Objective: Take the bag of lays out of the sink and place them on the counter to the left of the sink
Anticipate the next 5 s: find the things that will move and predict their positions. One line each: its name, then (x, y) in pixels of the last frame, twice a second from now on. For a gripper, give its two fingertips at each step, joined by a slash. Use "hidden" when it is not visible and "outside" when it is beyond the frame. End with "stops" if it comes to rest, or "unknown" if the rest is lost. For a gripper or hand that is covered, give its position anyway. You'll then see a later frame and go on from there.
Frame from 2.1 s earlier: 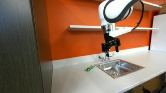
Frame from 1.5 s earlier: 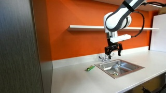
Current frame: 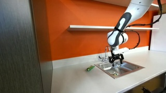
gripper: (121, 64)/(114, 66) (120, 67)/(113, 69) (120, 68)/(113, 70) (120, 68)/(113, 70) (120, 70)/(113, 72) (120, 72)/(113, 74) (120, 73)/(113, 75) (120, 73)/(113, 75) (120, 74)/(113, 75) (119, 74)/(113, 75) (117, 74)/(115, 75)

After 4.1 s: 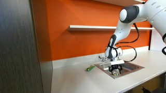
green Lay's chip bag: (116, 76) (116, 75) (115, 75) (115, 74) (114, 73) (113, 70) (111, 67) (109, 64) (103, 67) (99, 71) (98, 75)
gripper: (120, 74)/(113, 75) (119, 74)/(113, 75) (117, 74)/(115, 75) (116, 73)/(115, 74) (115, 72)/(114, 73) (112, 68)/(112, 68) (110, 63)/(110, 63) (108, 63)/(108, 63) (102, 65)/(102, 65) (98, 70)/(98, 70) (98, 73)/(97, 73)

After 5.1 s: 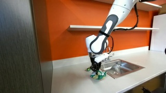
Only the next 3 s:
gripper: (98, 73)/(97, 74) (100, 71)/(95, 75) (99, 69)/(94, 73) (99, 65)/(93, 69) (105, 62)/(98, 65) (113, 62)/(105, 65) (116, 63)/(108, 66)

